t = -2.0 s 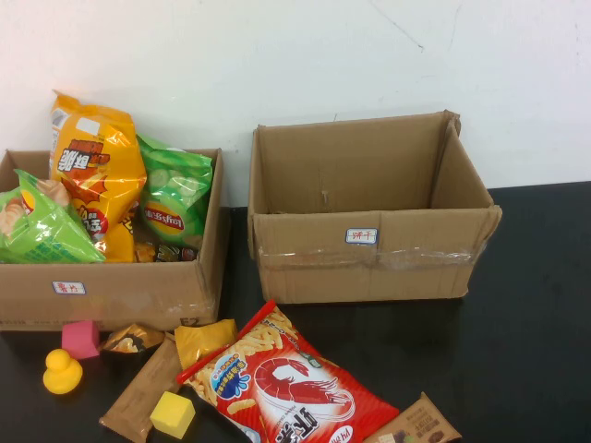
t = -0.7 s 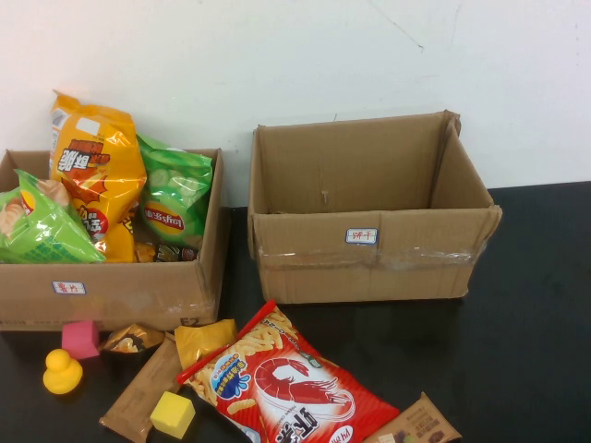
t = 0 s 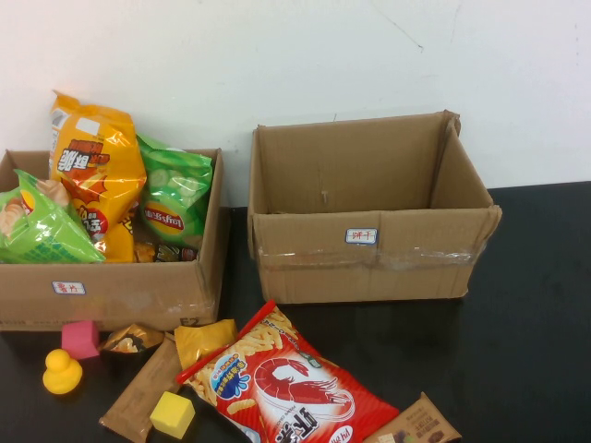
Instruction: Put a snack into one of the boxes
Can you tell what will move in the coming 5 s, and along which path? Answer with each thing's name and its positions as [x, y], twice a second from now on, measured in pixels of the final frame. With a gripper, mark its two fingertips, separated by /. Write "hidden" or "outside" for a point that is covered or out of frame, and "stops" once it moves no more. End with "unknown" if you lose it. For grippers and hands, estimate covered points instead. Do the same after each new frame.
small gold snack packet: [133, 339] [133, 339] [133, 339] [133, 339] [133, 339] [133, 339] [135, 339] [138, 339] [147, 322] [162, 281] [211, 174]
long plain brown snack bar: [148, 389] [148, 389] [148, 389] [148, 389] [148, 389] [148, 389] [148, 389] [148, 389] [149, 392] [153, 399] [155, 401]
yellow cube: [173, 414] [173, 414] [173, 414] [173, 414] [173, 414] [173, 414] [173, 414] [173, 414] [176, 417] [183, 422] [187, 425]
robot's left gripper: outside outside outside outside [63, 333]/[117, 334] [78, 334]/[136, 330] [114, 343]/[168, 345] [111, 343]/[164, 342] [132, 350]/[144, 348] [128, 332]/[137, 331] [202, 185]/[211, 186]

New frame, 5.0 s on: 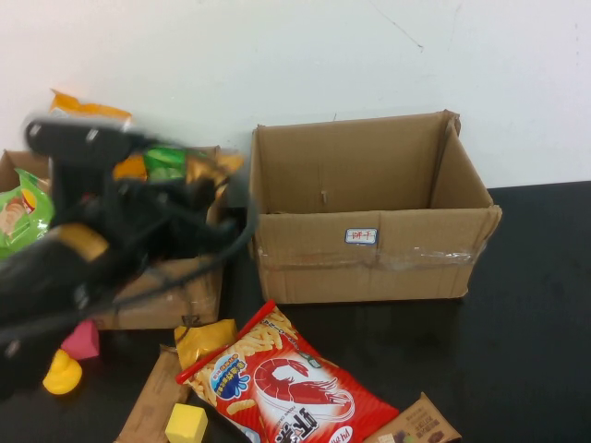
small gold snack packet: [211, 174] [302, 100] hidden hidden hidden hidden hidden hidden hidden hidden hidden
brown printed biscuit packet: [409, 435] [409, 435] [409, 435] [409, 435] [409, 435] [409, 435] [409, 435] [411, 437] [409, 437] [409, 408] [437, 148]
red shrimp cracker bag: [286, 391] [286, 391] [286, 391] [286, 391] [286, 391] [286, 391] [289, 391] [285, 390] [274, 386] [266, 367] [306, 366]
robot's left gripper: [202, 185]/[211, 186] [296, 110]/[303, 110] [316, 163]/[354, 165] [306, 158]/[313, 159] [337, 397]/[340, 401] outside [411, 437]/outside outside [403, 437]/outside [417, 413]/outside [424, 132]/[463, 162]

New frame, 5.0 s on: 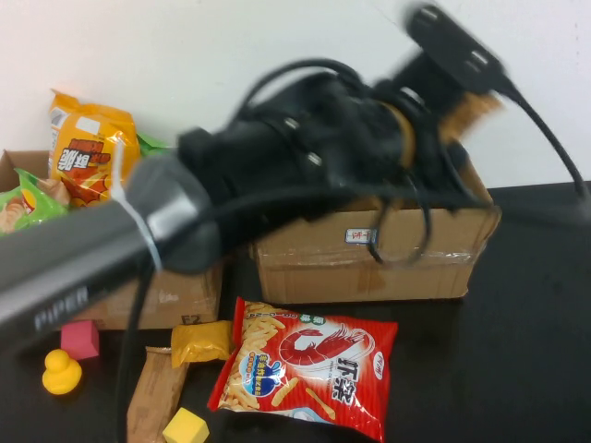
brown printed biscuit packet: [437, 148] [329, 146] hidden hidden [296, 229] stops
robot's left gripper: [424, 132]/[463, 162] [326, 124]/[362, 131] [299, 113]/[318, 116] [366, 184]/[366, 184] [269, 246]/[269, 246] [98, 260]/[98, 260] [32, 353]/[32, 353] outside outside outside outside

